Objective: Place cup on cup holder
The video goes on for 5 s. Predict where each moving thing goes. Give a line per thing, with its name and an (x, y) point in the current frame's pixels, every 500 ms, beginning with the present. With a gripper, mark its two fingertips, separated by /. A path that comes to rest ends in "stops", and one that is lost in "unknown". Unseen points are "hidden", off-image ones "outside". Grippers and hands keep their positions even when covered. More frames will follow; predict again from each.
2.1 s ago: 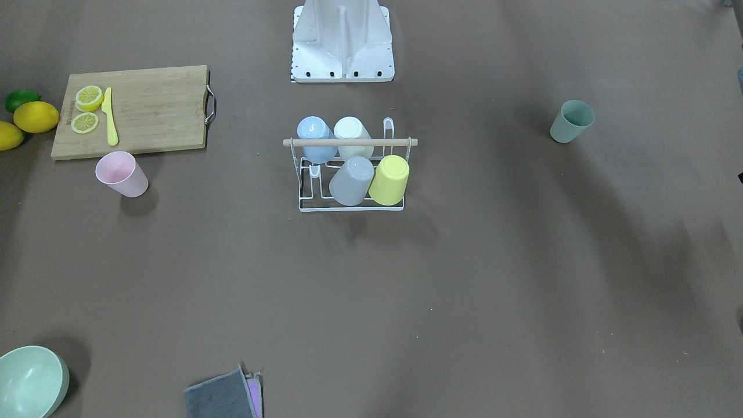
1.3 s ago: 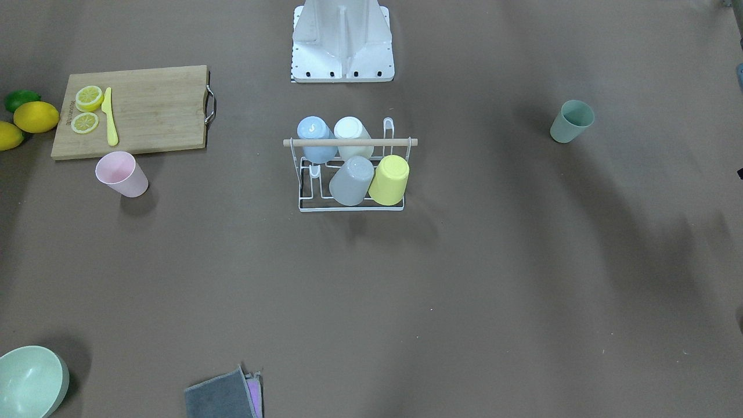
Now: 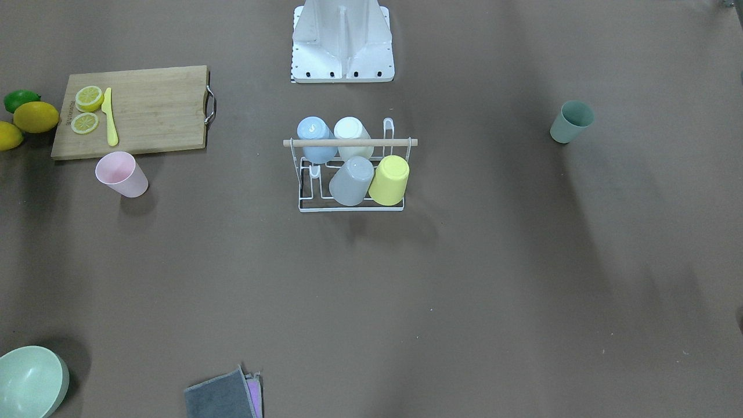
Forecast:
robot's left gripper: outside outside outside outside/(719, 283) (724, 255)/(668, 269) (685, 238)/(632, 249) (680, 228)/(630, 229) (655, 210)/(610, 212) (635, 197)/(591, 199) (612, 185)/(571, 187) (608, 168)/(566, 168)
robot's right gripper: outside (32, 243)/outside (63, 234)/(16, 229) (85, 231)/(38, 230) (101, 225)/(57, 227) (115, 228)/(69, 230) (129, 220)/(83, 221) (142, 210)/(99, 210) (139, 205)/(97, 207) (146, 200)/(105, 202) (148, 195)/(108, 197)

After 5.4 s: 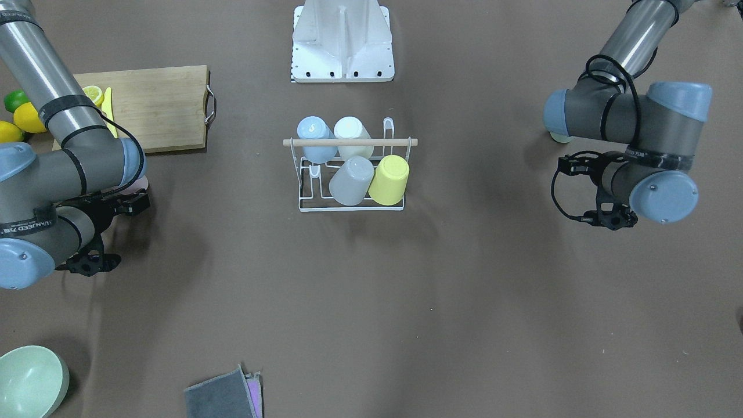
pink cup: (122, 174) hidden hidden hidden hidden hidden (35, 179) (35, 180) (36, 182) (37, 185) (34, 172)
green cup: (571, 121) (571, 121) (571, 121) (571, 121) (571, 121) hidden hidden hidden hidden (576, 128) (599, 165)
robot's left gripper: (610, 151)/(569, 150) (606, 142)/(565, 140) (600, 144)/(561, 142) (595, 145)/(557, 142) (595, 143)/(557, 140) (591, 140)/(553, 137) (589, 135)/(552, 132) (581, 132)/(554, 130) (578, 133)/(552, 130) (581, 138)/(554, 137) (601, 168)/(572, 167)
robot's right gripper: (144, 192)/(104, 194) (147, 190)/(108, 192) (152, 187)/(113, 189) (149, 184)/(118, 185) (146, 184)/(118, 185) (111, 194)/(81, 196) (72, 186)/(43, 192) (61, 190)/(34, 201) (64, 189)/(43, 205) (54, 185)/(36, 205) (39, 173)/(28, 198)

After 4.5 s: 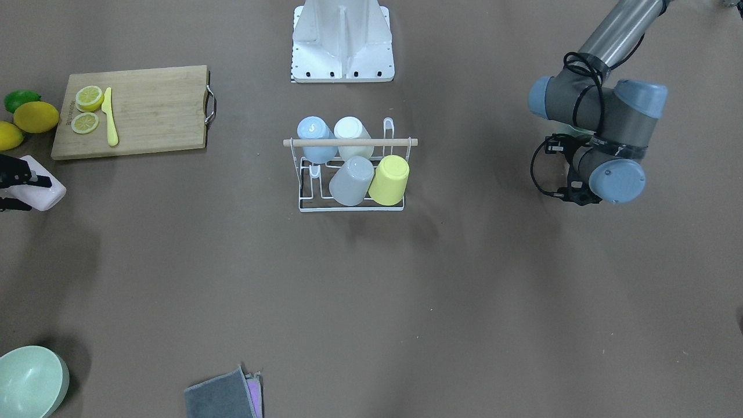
pink cup: (37, 185) (34, 171) (31, 158) (29, 145) (34, 133) (55, 131) (77, 128) (99, 126) (142, 120) (181, 120) (218, 121)
green cup: (576, 128) (600, 166) (624, 204) (647, 243) (664, 277) (622, 240) (580, 203) (538, 167) (474, 150) (448, 140) (430, 130)
robot's left gripper: (582, 139)/(555, 137) (602, 169)/(573, 168) (635, 219)/(603, 219) (658, 255)/(626, 257) (688, 300)/(653, 304) (674, 320)/(639, 320) (624, 256)/(588, 240) (574, 192)/(540, 161) (487, 168)/(457, 141) (440, 136)/(411, 112) (427, 113)/(398, 86)
robot's right gripper: (54, 185)/(36, 205) (39, 172)/(27, 197) (36, 150)/(34, 180) (27, 135)/(37, 170) (31, 114)/(50, 153) (37, 103)/(64, 143) (37, 100)/(68, 142) (74, 100)/(107, 140) (131, 95)/(164, 131) (169, 98)/(202, 132) (190, 98)/(223, 132)

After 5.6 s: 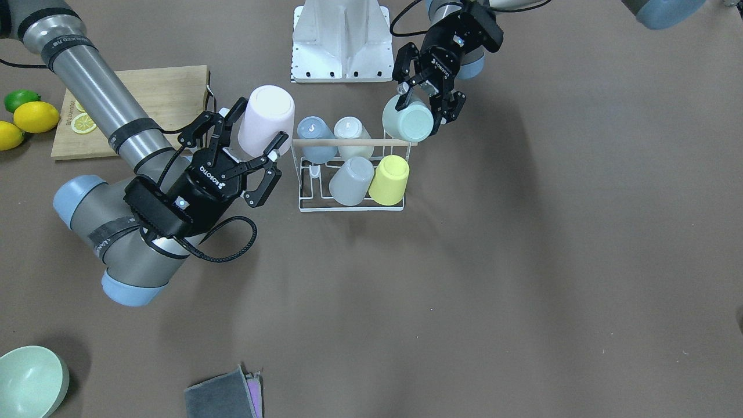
pink cup: (266, 122) (278, 123) (285, 125) (283, 126) (289, 136) (296, 147) (307, 147) stops
green cup: (407, 118) (403, 114) (400, 110) (397, 109) (399, 114) (401, 120) (401, 122) (400, 128) (399, 136) (398, 144) (398, 146)
robot's left gripper: (429, 134)/(402, 111) (428, 133)/(402, 110) (419, 124)/(394, 103) (417, 124)/(391, 104) (417, 130)/(392, 111) (421, 134)/(395, 116) (420, 136)/(394, 119) (419, 141)/(393, 125) (428, 145)/(398, 127) (435, 145)/(398, 124) (453, 143)/(415, 118)
robot's right gripper: (246, 98)/(280, 129) (268, 100)/(300, 128) (270, 103)/(299, 129) (267, 104)/(294, 130) (269, 112)/(295, 139) (282, 125)/(307, 154) (296, 126)/(320, 154) stops

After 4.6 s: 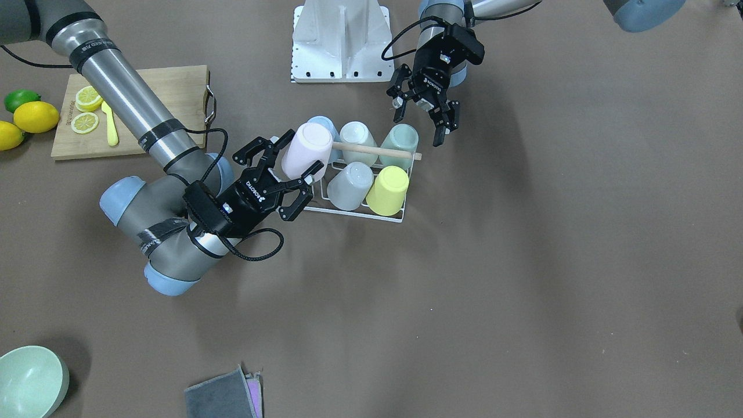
pink cup: (306, 152) (310, 151) (313, 149) (316, 166) (317, 182) stops
robot's left gripper: (437, 145)/(400, 123) (457, 143)/(418, 116) (481, 153)/(439, 124) (520, 167)/(476, 139) (569, 185)/(523, 163) (595, 203)/(546, 188) (604, 218)/(554, 209) (619, 232)/(569, 225) (643, 238)/(594, 231) (668, 229)/(621, 222) (687, 214)/(643, 212)
robot's right gripper: (296, 131)/(320, 158) (299, 130)/(323, 157) (304, 128)/(328, 154) (305, 127)/(329, 153) (296, 126)/(329, 163) (268, 130)/(301, 170) (205, 114)/(241, 160) (159, 92)/(193, 142) (113, 87)/(138, 137) (85, 119)/(94, 161) (70, 135)/(70, 161)

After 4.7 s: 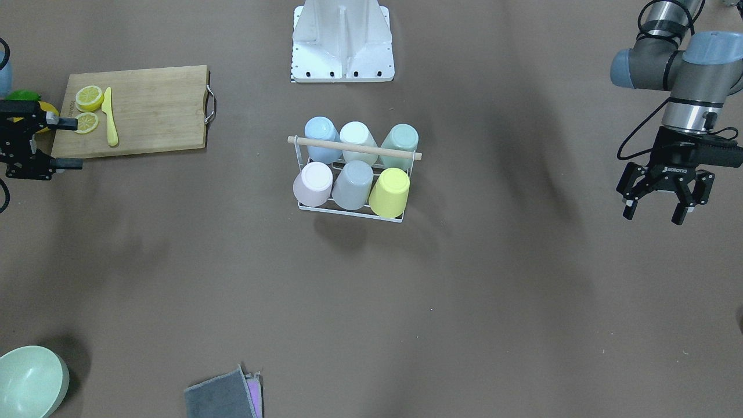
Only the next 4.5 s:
robot's left gripper: (675, 225)/(628, 220) (695, 210)/(653, 209) (726, 202)/(685, 204) outside/(713, 197) outside/(735, 182) outside/(742, 166) outside outside outside outside
robot's right gripper: (81, 126)/(86, 163) (65, 138)/(63, 158) (51, 141)/(38, 147) (23, 147)/outside (2, 155)/outside outside outside outside outside outside

